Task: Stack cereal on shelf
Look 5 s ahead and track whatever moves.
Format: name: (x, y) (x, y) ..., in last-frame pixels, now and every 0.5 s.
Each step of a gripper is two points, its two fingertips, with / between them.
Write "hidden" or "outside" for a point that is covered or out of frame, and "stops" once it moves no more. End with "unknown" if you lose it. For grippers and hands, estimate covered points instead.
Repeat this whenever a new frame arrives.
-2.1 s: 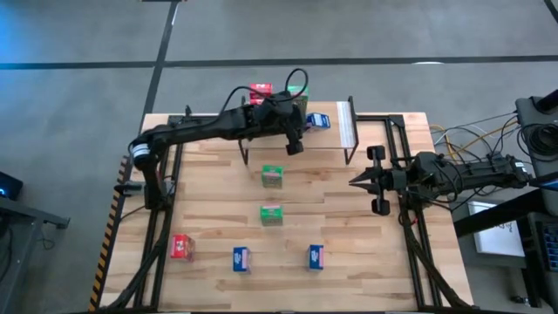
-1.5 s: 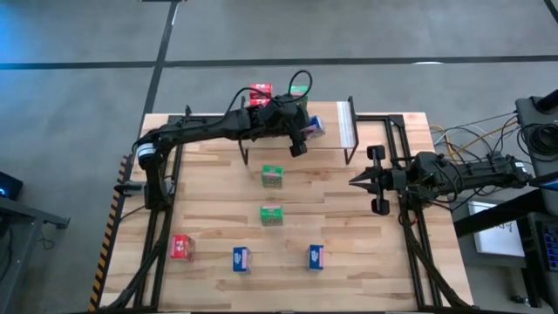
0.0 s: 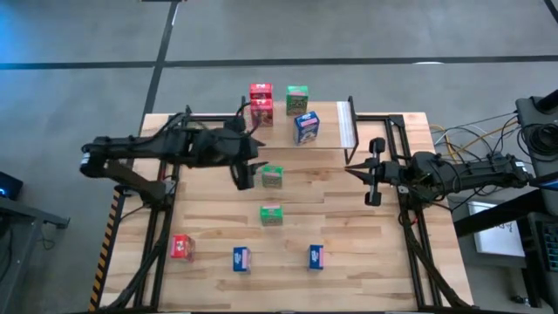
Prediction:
blue cereal box: (306, 128) (306, 128) (306, 128) (306, 128) (306, 128) (306, 128) (307, 129) (309, 128) (323, 110) (330, 103) (330, 101)
robot's left gripper: (265, 145)/(267, 160) (254, 155)/(257, 169) stops
robot's right gripper: (344, 169)/(345, 169) (326, 160)/(326, 159) (318, 131)/(318, 131) (309, 122)/(310, 118) (308, 125)/(308, 109) (306, 127)/(306, 112) (307, 128)/(307, 115) (308, 125)/(308, 115) (323, 107)/(324, 97) (329, 100)/(330, 90) (329, 98)/(329, 88)

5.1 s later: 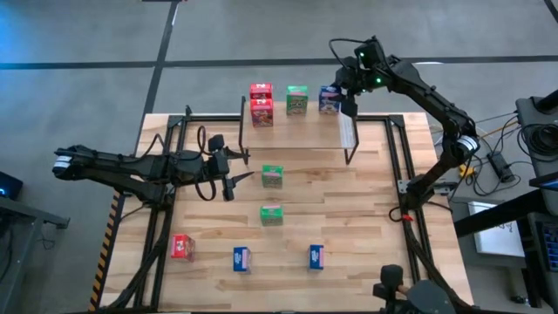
robot's right gripper: (328, 98)/(329, 88) (328, 98)/(329, 88) (328, 98)/(329, 88) (328, 100)/(330, 88) (326, 92)/(329, 82) (337, 109)/(338, 108) (338, 104)/(338, 104) (338, 103)/(338, 103) (331, 112)/(331, 112) (329, 110)/(329, 109) (334, 110)/(334, 110)

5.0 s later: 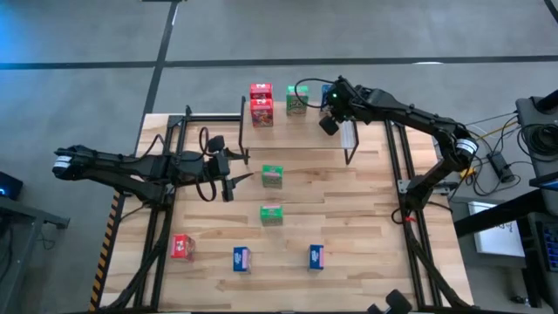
robot's left gripper: (250, 158)/(253, 172) (250, 158)/(253, 172) (250, 158)/(253, 172) (250, 158)/(253, 172) (254, 160)/(257, 174) (267, 165)/(270, 180) (276, 165)/(276, 183) (276, 162)/(276, 178) (274, 161)/(274, 177) (274, 166)/(274, 181) (274, 169)/(274, 180)
robot's right gripper: (334, 110)/(334, 110) (329, 110)/(329, 110) (327, 108)/(327, 108) (315, 124)/(315, 124) (316, 148)/(316, 148) (321, 156)/(321, 156) (328, 161)/(328, 160) (339, 162)/(339, 162) stops

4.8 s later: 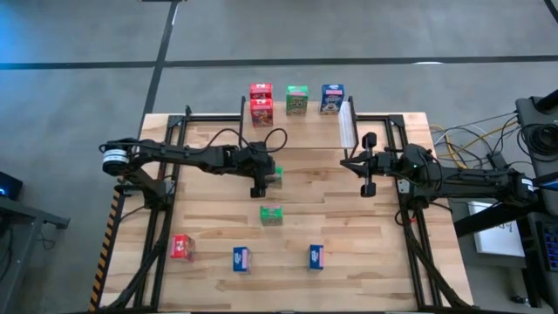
green cereal box: (272, 177) (276, 174) (287, 164) (297, 138) (299, 126) (300, 121) (299, 121) (299, 119) stops
robot's left gripper: (274, 167)/(274, 180) (276, 167)/(276, 177) (289, 158)/(288, 168) (300, 128)/(299, 139) (300, 119)/(300, 129) (300, 111)/(300, 120) (301, 112)/(301, 122) (299, 109)/(300, 121) (300, 104)/(300, 118) (293, 114)/(293, 128) (283, 126)/(283, 141)

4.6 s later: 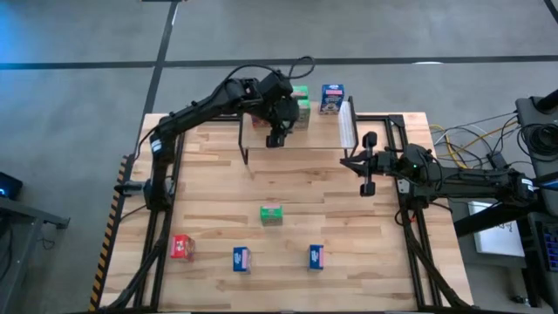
robot's left gripper: (292, 117)/(291, 132) (281, 131)/(280, 146) (261, 143)/(262, 159) (249, 147)/(251, 162) (242, 149)/(244, 164) (241, 144)/(245, 159) stops
robot's right gripper: (341, 160)/(341, 160) (335, 152)/(335, 152) (320, 145)/(320, 145) (309, 126)/(309, 126) (305, 119)/(305, 119) (307, 112)/(307, 112) (302, 97)/(302, 97) (302, 100)/(302, 100) (302, 104)/(302, 104) (303, 100)/(303, 100) (296, 99)/(296, 99)

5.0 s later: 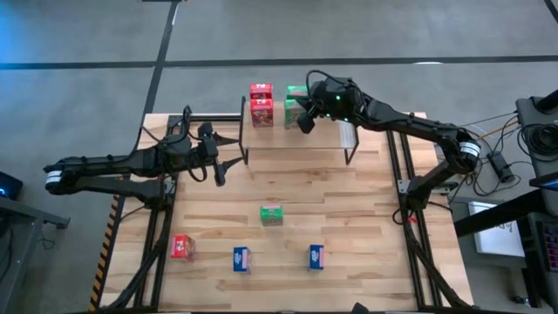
robot's left gripper: (240, 141)/(244, 156) (240, 142)/(244, 156) (240, 142)/(244, 156) (240, 142)/(244, 156) (240, 143)/(244, 157) (240, 145)/(244, 159) (241, 144)/(245, 158) (242, 147)/(246, 160) (247, 174)/(247, 189) (244, 192)/(241, 210) (244, 192)/(241, 209)
robot's right gripper: (296, 99)/(296, 99) (291, 102)/(291, 102) (293, 104)/(293, 104) (294, 104)/(294, 104) (297, 115)/(297, 115) (302, 173)/(302, 173) (306, 214)/(306, 214) (310, 233)/(310, 233) (303, 246)/(303, 246) (316, 257)/(316, 257) (319, 250)/(321, 248)

